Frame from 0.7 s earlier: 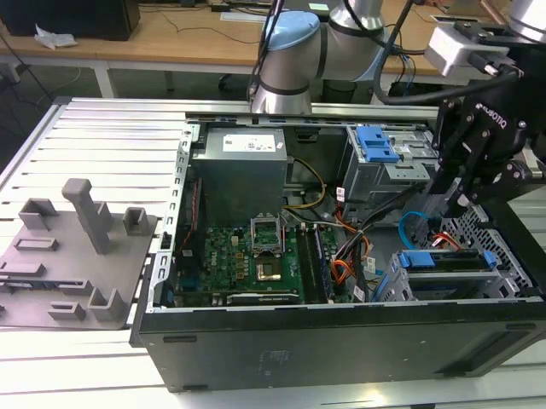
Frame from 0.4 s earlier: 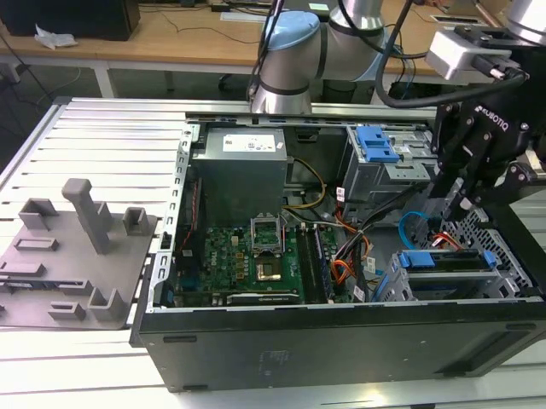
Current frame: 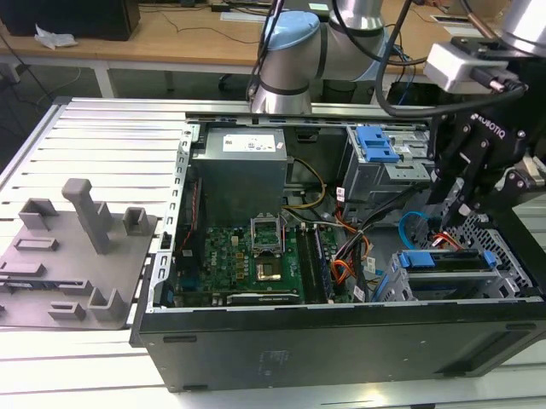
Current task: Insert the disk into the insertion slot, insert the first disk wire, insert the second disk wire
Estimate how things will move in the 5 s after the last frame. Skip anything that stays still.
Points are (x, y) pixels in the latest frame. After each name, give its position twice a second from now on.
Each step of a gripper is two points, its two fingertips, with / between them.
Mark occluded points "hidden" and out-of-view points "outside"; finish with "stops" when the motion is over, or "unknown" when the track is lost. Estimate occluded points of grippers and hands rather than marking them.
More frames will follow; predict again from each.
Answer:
blue SATA cable: (411, 229) (411, 229) (411, 229) (412, 228) (414, 231) (416, 234) (416, 234) (418, 234) (423, 235) stops
gripper: (433, 205)/(449, 225) (428, 211)/(443, 232) (425, 215)/(439, 236) (428, 220)/(436, 231) (430, 224)/(433, 228) (438, 241)/(441, 245) (436, 238)/(438, 243) (438, 240)/(440, 245) (447, 244)/(450, 248) (449, 248)/(452, 252) (451, 252)/(453, 256)

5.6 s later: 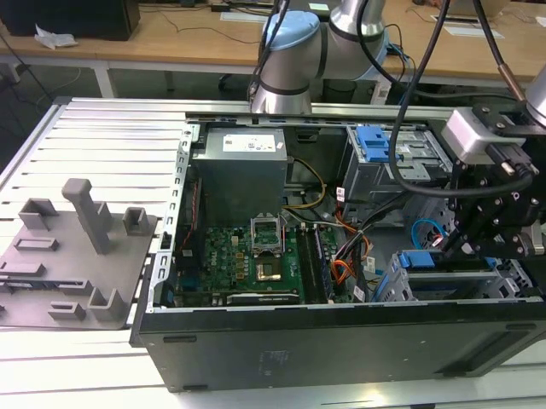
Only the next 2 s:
gripper: (450, 252)/(452, 256) (450, 252)/(452, 257) (450, 247)/(456, 257) (461, 239)/(462, 239) (455, 238)/(455, 238)

